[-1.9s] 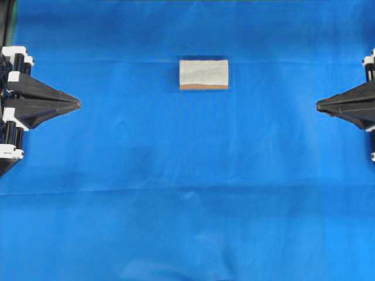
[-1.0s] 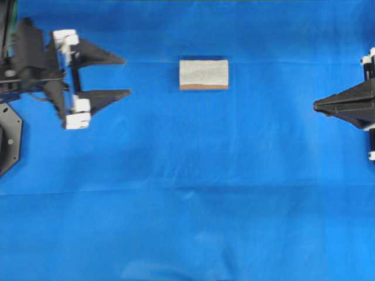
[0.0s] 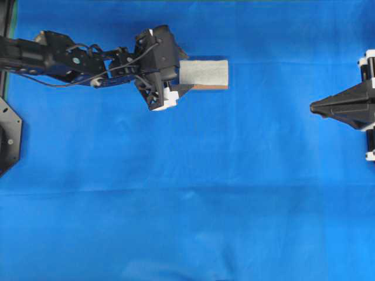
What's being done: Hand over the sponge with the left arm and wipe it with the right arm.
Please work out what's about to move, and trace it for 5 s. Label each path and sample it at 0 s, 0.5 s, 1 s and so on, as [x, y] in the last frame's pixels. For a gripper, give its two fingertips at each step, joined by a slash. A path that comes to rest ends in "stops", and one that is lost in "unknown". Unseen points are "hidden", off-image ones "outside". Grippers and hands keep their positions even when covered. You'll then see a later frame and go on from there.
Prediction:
grey and orange sponge: [204, 74] [204, 74] [204, 85] [203, 110] [202, 136] [203, 136] [203, 135] [203, 135] [201, 134] [200, 132] [203, 131]
robot's left gripper: [188, 53]/[195, 90] [186, 53]/[194, 89] [187, 65]/[190, 76] [185, 81]/[186, 93] [184, 126]/[183, 140] [184, 122]/[183, 135] [184, 121]/[183, 135] [184, 121]/[183, 134] [184, 120]/[183, 133] [184, 120]/[184, 131] [181, 103]/[179, 148]
robot's right gripper: [318, 115]/[316, 101] [315, 114]/[314, 100] [314, 114]/[313, 100] [313, 110]/[312, 97] [310, 111]/[310, 97] [300, 118]/[299, 105] [255, 147]/[251, 97] [214, 151]/[213, 104] [207, 153]/[207, 107] [205, 145]/[205, 119] [207, 144]/[207, 119]

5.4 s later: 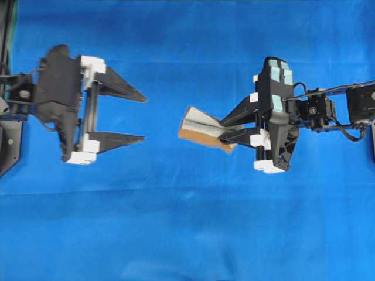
grey and orange sponge: [206, 129] [205, 132] [199, 142] [199, 126] [203, 104] [204, 120] [203, 149] [214, 90] [211, 122] [208, 150] [209, 147]
robot's right gripper: [221, 145]/[221, 119] [218, 147]/[218, 122] [208, 156]/[208, 135] [208, 151]/[208, 130] [215, 103]/[218, 84] [214, 128]/[215, 109] [216, 169]/[214, 149] [222, 105]/[224, 86] [220, 101]/[223, 82] [220, 168]/[219, 148] [218, 152]/[218, 132]

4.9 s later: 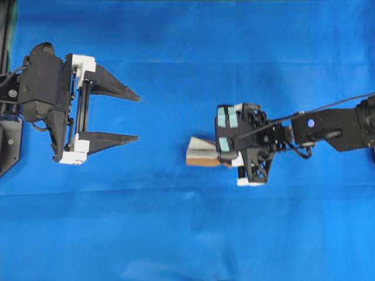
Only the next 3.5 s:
grey and orange sponge: [209, 153] [209, 121] [209, 110] [208, 111] [211, 112] stops
robot's left gripper: [140, 95]/[137, 142] [140, 95]/[137, 142] [140, 96]/[137, 142] [140, 96]/[137, 143] [139, 96]/[136, 143] [140, 96]/[136, 143] [140, 96]/[137, 142] [117, 90]/[113, 138]
robot's right gripper: [219, 162]/[218, 142] [219, 118]/[221, 99] [218, 121]/[220, 101] [217, 123]/[219, 104] [218, 131]/[221, 94] [222, 119]/[226, 79] [222, 119]/[226, 79] [253, 109]/[258, 64]

